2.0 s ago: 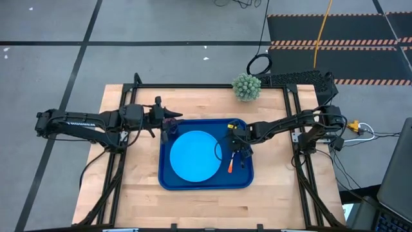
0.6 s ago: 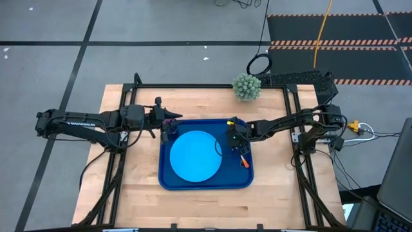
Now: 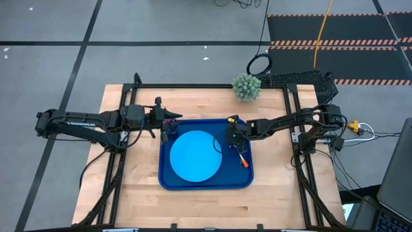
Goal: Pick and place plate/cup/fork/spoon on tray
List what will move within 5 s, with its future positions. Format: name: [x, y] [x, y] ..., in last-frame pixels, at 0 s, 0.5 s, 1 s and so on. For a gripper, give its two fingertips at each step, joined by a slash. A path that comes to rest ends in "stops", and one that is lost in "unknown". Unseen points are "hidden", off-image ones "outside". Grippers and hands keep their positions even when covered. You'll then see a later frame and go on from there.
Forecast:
robot's right gripper: [228, 137]/[226, 131] [229, 136]/[228, 131] [233, 132]/[233, 127] [237, 148]/[236, 142] [237, 154]/[236, 148] [235, 152]/[234, 146] [236, 154]/[235, 149] [235, 152]/[234, 146] [234, 150]/[233, 144] stops

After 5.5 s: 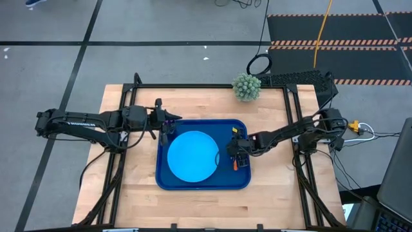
robot's left gripper: [182, 118]/[183, 122] [182, 119]/[183, 123] [182, 119]/[183, 123] [182, 119]/[183, 123] [182, 119]/[183, 123] [182, 119]/[183, 123] [182, 119]/[183, 123] [182, 119]/[183, 123] [182, 119]/[183, 123] [183, 106]/[184, 111] [183, 107]/[184, 112]
robot's right gripper: [229, 150]/[229, 144] [228, 145]/[227, 139] [230, 139]/[230, 133] [229, 139]/[229, 133] [228, 139]/[228, 133] [227, 140]/[227, 135] [227, 140]/[228, 135] [229, 140]/[229, 134] [225, 141]/[227, 136] [224, 156]/[228, 152] [219, 164]/[223, 162]

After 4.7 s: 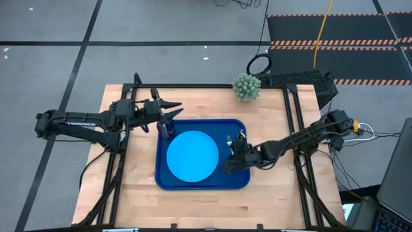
robot's left gripper: [182, 104]/[184, 109] [183, 108]/[184, 113] [180, 99]/[182, 104] [181, 96]/[183, 101] [181, 94]/[182, 98] stops
robot's right gripper: [224, 159]/[228, 156] [217, 165]/[221, 163] [222, 175]/[226, 173] [227, 164]/[232, 163] [226, 163]/[230, 161] [230, 155]/[233, 153] [231, 156]/[235, 154] [229, 156]/[233, 154] [231, 157]/[235, 156] [228, 159]/[232, 157] [227, 157]/[231, 156]

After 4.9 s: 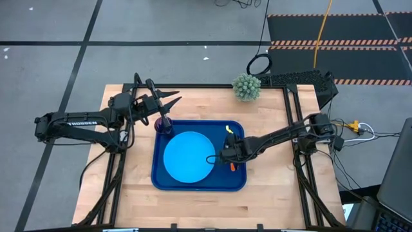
robot's right gripper: [228, 156]/[232, 155] [228, 159]/[231, 158] [227, 160]/[231, 159] [226, 161]/[230, 160] [226, 162]/[229, 161] [227, 161]/[231, 160] [226, 161]/[230, 160] [226, 162]/[230, 161] [224, 163]/[227, 162] [221, 164]/[224, 163] [223, 161]/[226, 160]

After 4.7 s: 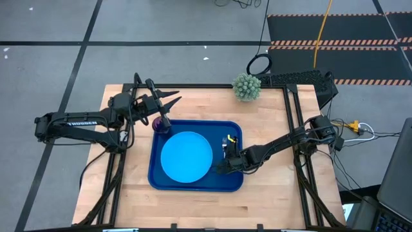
robot's left gripper: [180, 92]/[182, 96] [180, 92]/[182, 96] [181, 96]/[183, 100] [186, 128]/[186, 133] [170, 150]/[169, 154] [155, 155]/[154, 159] [162, 156]/[161, 160] [165, 156]/[165, 160] [157, 154]/[157, 158] [143, 160]/[143, 164] [144, 166]/[143, 170]
robot's right gripper: [221, 164]/[224, 162] [226, 154]/[229, 152] [232, 134]/[235, 131] [245, 126]/[248, 123] [245, 123]/[248, 120] stops

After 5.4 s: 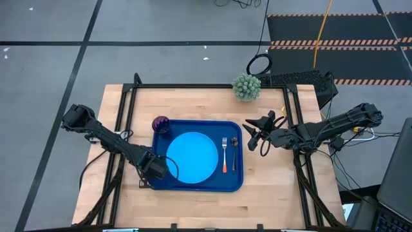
robot's left gripper: [150, 169]/[150, 173] [145, 165]/[144, 169] [145, 166]/[144, 170] [151, 168]/[150, 172] [153, 163]/[153, 167] [155, 161]/[154, 164] [149, 154]/[149, 158] [158, 134]/[159, 138] [154, 127]/[155, 132] [160, 132]/[159, 137] [157, 128]/[157, 132]
robot's right gripper: [243, 124]/[246, 120] [243, 124]/[246, 120] [243, 124]/[246, 120] [243, 124]/[246, 120] [243, 124]/[246, 120] [243, 124]/[246, 120] [244, 123]/[246, 119] [250, 127]/[252, 123] [262, 131]/[263, 126] stops

